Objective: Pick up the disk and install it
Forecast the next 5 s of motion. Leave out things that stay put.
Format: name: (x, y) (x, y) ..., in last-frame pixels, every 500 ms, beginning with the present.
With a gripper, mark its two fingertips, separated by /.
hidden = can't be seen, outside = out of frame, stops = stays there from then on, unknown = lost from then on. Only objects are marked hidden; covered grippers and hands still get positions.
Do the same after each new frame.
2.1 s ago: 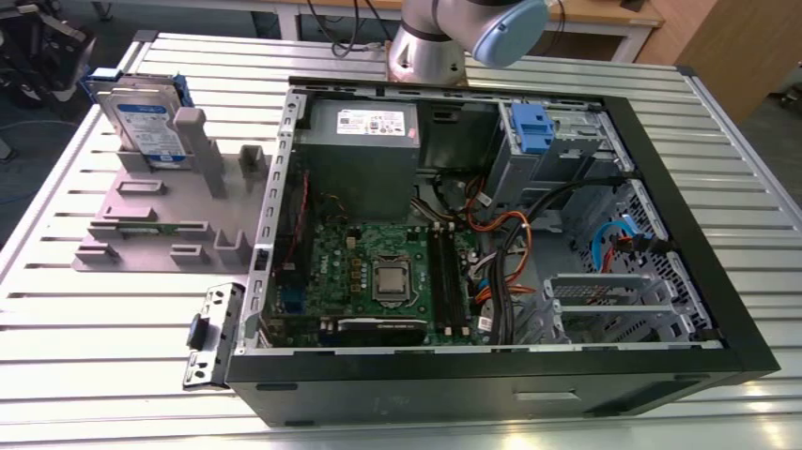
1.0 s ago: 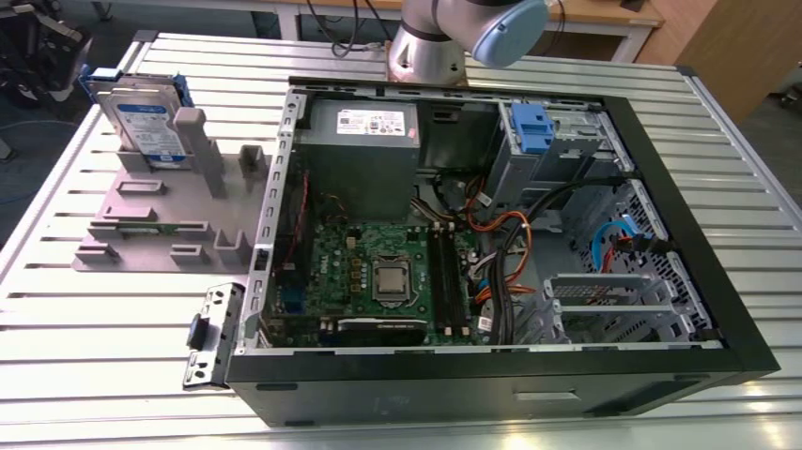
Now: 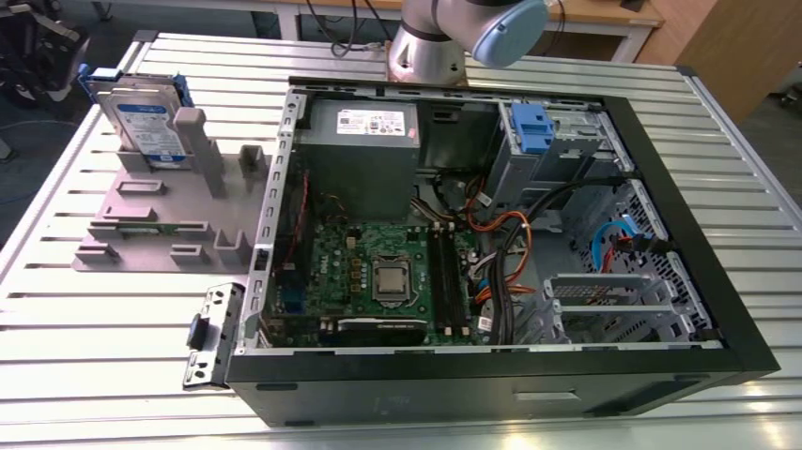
gripper: (70, 117)/(70, 117) (69, 117)/(69, 117) (68, 117)/(67, 117) (67, 117)/(66, 117) (65, 117)/(65, 117) (64, 117)/(64, 117) (62, 117)/(62, 117) (62, 117)/(62, 117) (71, 117)/(71, 117) (81, 116)/(81, 116) (87, 116)/(87, 116)

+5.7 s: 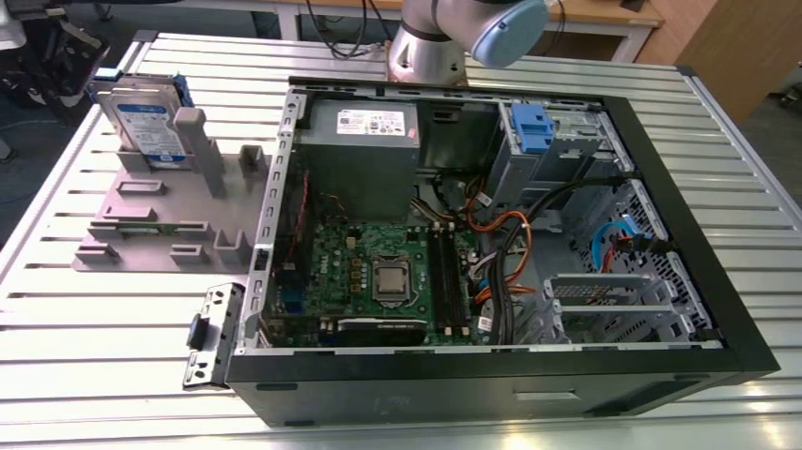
gripper: (78, 123)/(78, 123) (81, 123)/(81, 123) (84, 123)/(84, 123) (92, 123)/(91, 123) (96, 122)/(95, 122) (100, 119)/(100, 119) (103, 117)/(103, 117) (107, 116)/(107, 116) (111, 115)/(110, 115) (113, 113)/(113, 113) (116, 109)/(116, 109)

